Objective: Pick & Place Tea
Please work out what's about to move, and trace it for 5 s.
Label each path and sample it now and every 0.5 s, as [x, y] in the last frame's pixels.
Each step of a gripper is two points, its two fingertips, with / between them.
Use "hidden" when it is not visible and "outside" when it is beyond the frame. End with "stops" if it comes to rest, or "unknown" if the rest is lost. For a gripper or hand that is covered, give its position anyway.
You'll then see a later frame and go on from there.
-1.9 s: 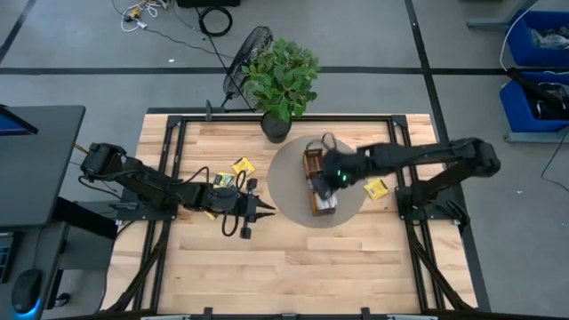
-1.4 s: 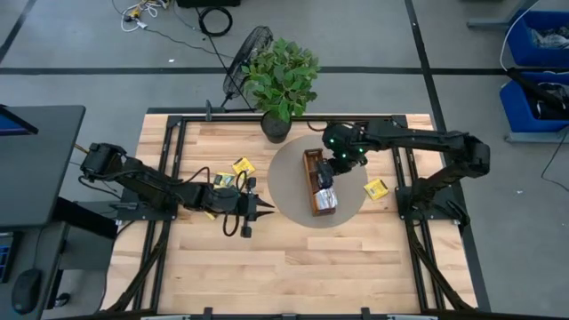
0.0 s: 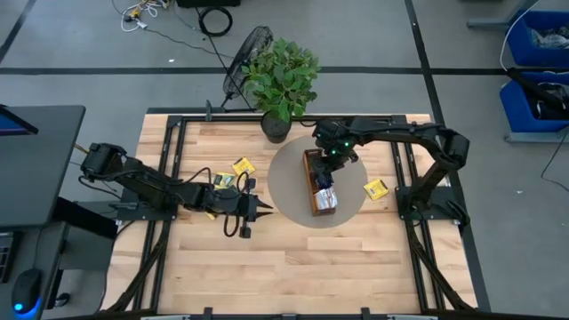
robot's left gripper: [273, 208]/[272, 212] [274, 208]/[274, 212] [278, 210]/[278, 214] [265, 197]/[264, 201] [239, 180]/[239, 184] [235, 182]/[236, 185] [233, 189]/[234, 192] [230, 191]/[232, 201] [231, 201]/[232, 210] [232, 201]/[234, 206] [239, 207]/[239, 207]
robot's right gripper: [324, 174]/[326, 173] [322, 174]/[326, 171] [295, 186]/[295, 182] [309, 202]/[308, 199] [318, 198]/[318, 195] [330, 197]/[329, 194] [330, 196]/[330, 192] [329, 191]/[329, 186] stops

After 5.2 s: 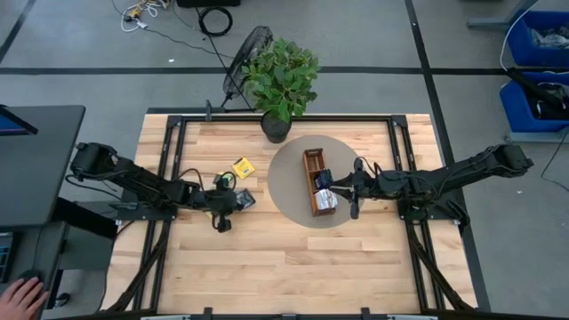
black tea bag: [244, 200] [255, 196] [260, 192] [264, 190] [266, 189] [268, 189] [274, 189] [287, 189] [309, 181] [321, 174] [320, 175]
robot's left gripper: [243, 208]/[243, 208] [254, 205]/[254, 205] [260, 201]/[260, 201] [265, 199]/[265, 199] [266, 199]/[266, 199] [266, 199]/[266, 199] [268, 198]/[268, 198] [269, 197]/[268, 202] [263, 192]/[262, 195] stops
robot's right gripper: [328, 189]/[329, 184] [325, 188]/[326, 184] [317, 187]/[319, 182] [294, 185]/[297, 180] [275, 187]/[279, 183] [274, 186]/[277, 183] [276, 185]/[276, 184] [287, 188]/[287, 188] [312, 176]/[312, 176] [326, 167]/[326, 167] [326, 172]/[326, 172]

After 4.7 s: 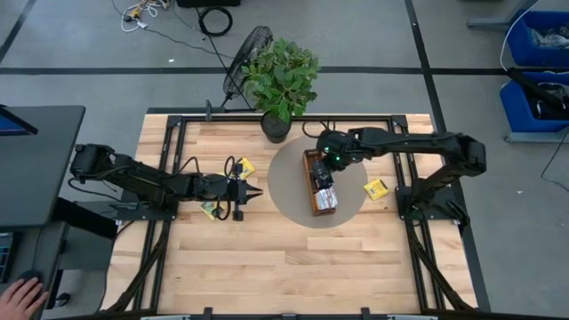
robot's right gripper: [326, 168]/[326, 168] [326, 173]/[326, 173] [323, 177]/[326, 175] [318, 180]/[326, 173] [301, 199]/[304, 189] [324, 194]/[326, 187] [360, 191]/[365, 188] [370, 191]/[376, 187] [369, 197]/[374, 192] [370, 197]/[374, 193] [373, 198]/[373, 197]

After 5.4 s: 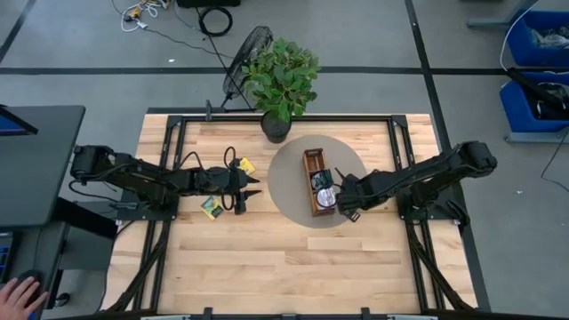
yellow tea bag: hidden [332, 185] [314, 194] [296, 203] [289, 205] [290, 201] [291, 197] [291, 196] [293, 194] [294, 192] [298, 187]
robot's left gripper: [260, 182]/[261, 191] [262, 184]/[263, 193] [269, 186]/[268, 196] [275, 190]/[273, 199] [284, 195]/[281, 204] [283, 199]/[283, 201] [282, 199]/[282, 199] [283, 197]/[283, 197] [284, 195]/[284, 195] stops
robot's right gripper: [361, 196]/[361, 196] [335, 193]/[335, 193] [310, 213]/[310, 213] [296, 216]/[296, 216] [293, 210]/[293, 210] [294, 210]/[294, 210] [303, 210]/[302, 204] [303, 197]/[305, 185] [298, 193]/[299, 183] [298, 190]/[298, 189] [305, 186]/[305, 186]

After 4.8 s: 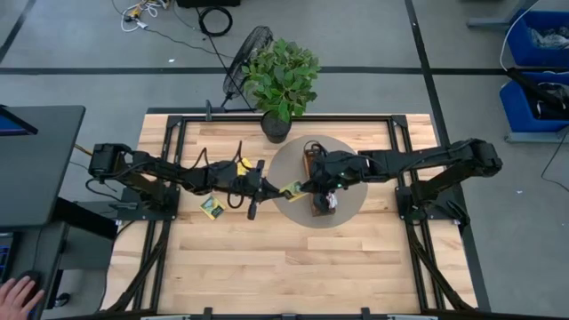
yellow tea bag: [294, 190] [308, 176] [319, 155] [321, 158] [320, 159] [319, 160] stops
robot's left gripper: [284, 194]/[284, 195] [279, 183]/[279, 185] [278, 181]/[278, 183] [277, 178]/[277, 180] [277, 178]/[277, 180] [277, 179]/[277, 181] [276, 179]/[277, 181] [277, 178]/[277, 179] [260, 170]/[260, 171] [244, 164]/[246, 168] [245, 167]/[250, 177]
robot's right gripper: [301, 189]/[301, 189] [314, 175]/[314, 175] [327, 153]/[327, 153] [328, 155]/[328, 155] [327, 159]/[327, 159] [325, 160]/[328, 159] [321, 162]/[329, 159] [313, 165]/[317, 158] [302, 195]/[303, 189] [304, 192]/[305, 186] [304, 190]/[305, 184]

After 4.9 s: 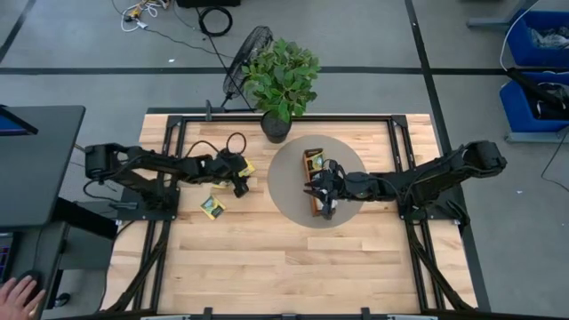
yellow tea bag: [243, 167] [244, 169] [252, 175] [262, 182] [272, 185] [280, 185] [284, 183] [286, 183] [295, 175] [308, 162] [318, 154]
robot's left gripper: [245, 167]/[250, 176] [244, 170]/[248, 178] [248, 176]/[249, 177] [262, 190]/[262, 191] [271, 190]/[271, 191] [279, 193]/[279, 193] [284, 189]/[284, 190] [284, 188]/[284, 189] [283, 186]/[283, 191] [272, 185]/[273, 192] [264, 169]/[267, 175]
robot's right gripper: [304, 190]/[305, 184] [304, 190]/[305, 184] [304, 190]/[305, 184] [300, 193]/[301, 189] [300, 176]/[302, 169] [289, 175]/[292, 168] [289, 175]/[292, 168] [288, 177]/[290, 172] [294, 175]/[294, 175] [309, 158]/[309, 157] [329, 149]/[329, 149]

